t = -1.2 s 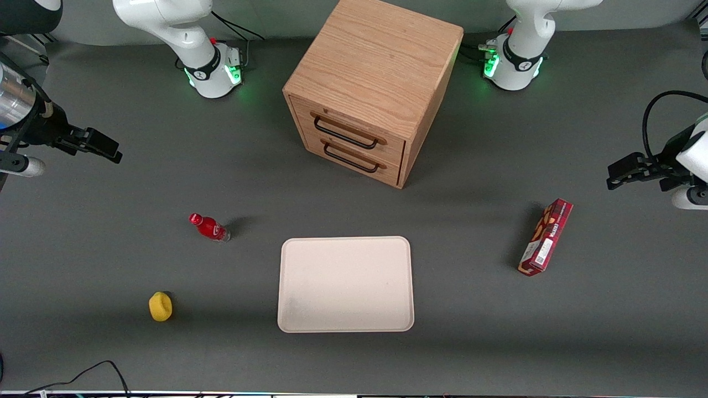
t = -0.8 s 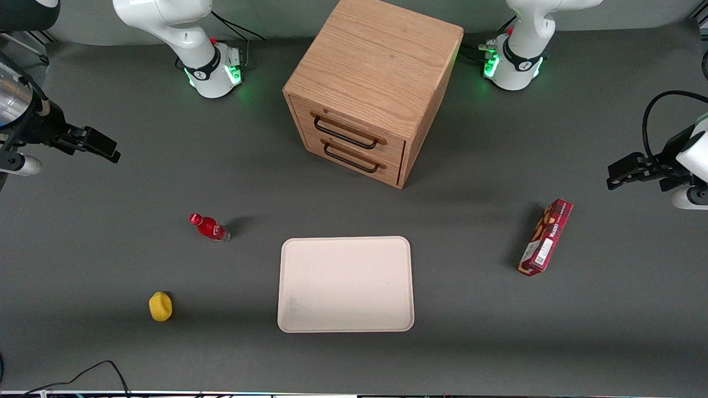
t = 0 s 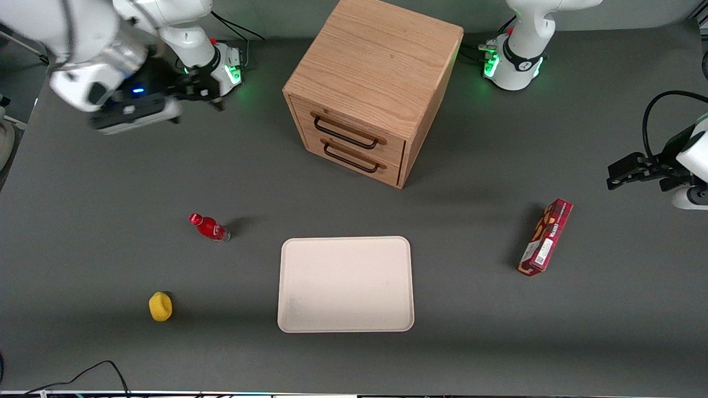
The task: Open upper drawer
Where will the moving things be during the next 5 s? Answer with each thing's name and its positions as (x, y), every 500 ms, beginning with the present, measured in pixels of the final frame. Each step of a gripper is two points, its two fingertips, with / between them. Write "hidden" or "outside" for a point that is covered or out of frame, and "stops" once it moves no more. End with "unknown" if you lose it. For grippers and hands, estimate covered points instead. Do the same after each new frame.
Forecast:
upper wooden drawer with black handle: (368, 94) (368, 94) (368, 94) (368, 94) (368, 94) (365, 101) (355, 119) (343, 140) (333, 160) (326, 173) (325, 175)
gripper: (179, 120)/(220, 108) (263, 134)/(293, 104) (319, 153)/(340, 122) (332, 163)/(350, 133) (335, 164)/(353, 135) (336, 169)/(353, 140) (316, 203)/(333, 174) (305, 221)/(321, 191) (288, 243)/(303, 213) (264, 263)/(278, 229) (236, 237)/(261, 197)

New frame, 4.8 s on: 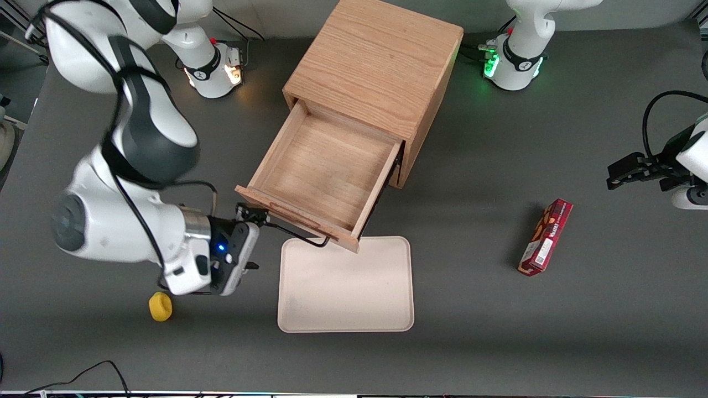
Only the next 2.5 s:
gripper: (256, 264)/(274, 226) (173, 183)/(211, 153) (96, 148)/(139, 141) (99, 146)/(141, 141) stops

